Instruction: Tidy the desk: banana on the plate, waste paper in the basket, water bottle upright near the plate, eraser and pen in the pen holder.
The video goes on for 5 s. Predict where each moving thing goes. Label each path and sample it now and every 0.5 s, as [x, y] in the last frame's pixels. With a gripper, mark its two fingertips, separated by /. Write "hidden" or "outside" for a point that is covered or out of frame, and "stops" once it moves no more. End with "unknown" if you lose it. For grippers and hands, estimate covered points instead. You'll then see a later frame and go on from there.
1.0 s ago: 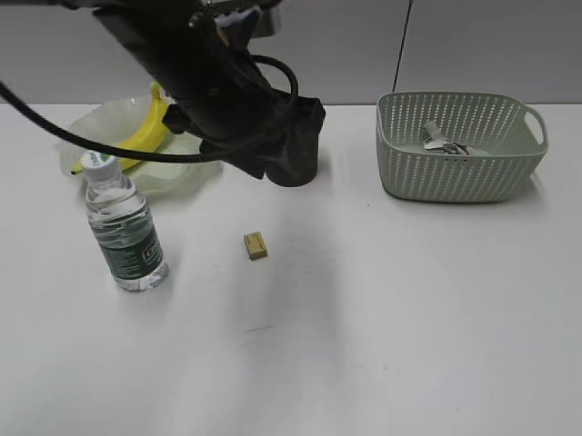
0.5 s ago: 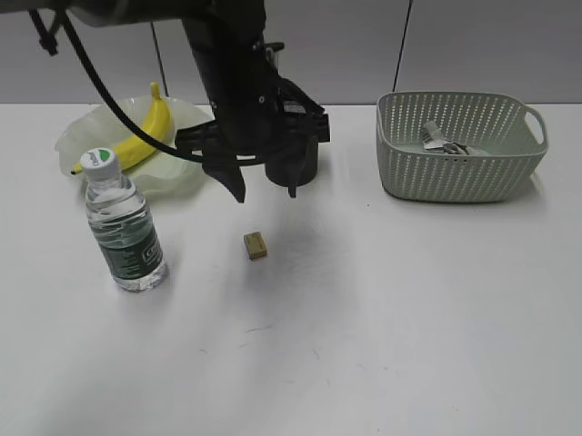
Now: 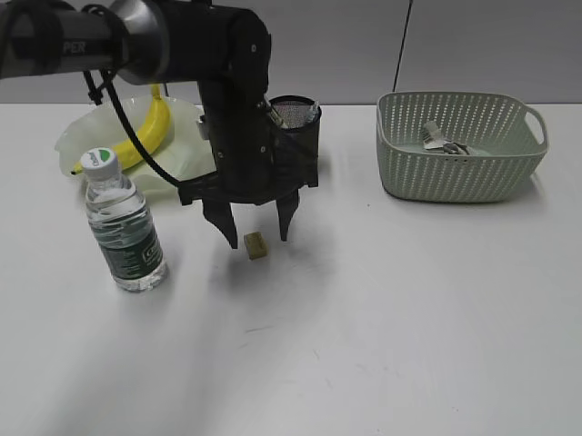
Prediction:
small yellow eraser: [256, 245] [256, 245] [257, 241] [261, 232] [275, 184] [293, 113] hidden hidden hidden hidden hidden
robot's left gripper: [238, 240]/[279, 235] [240, 246]/[275, 240] [252, 243]/[270, 240] [245, 239]/[259, 238] [265, 194]/[279, 193] [278, 114]/[291, 111] [293, 73]/[306, 69] [278, 92]/[294, 89] [279, 84]/[308, 78] outside outside

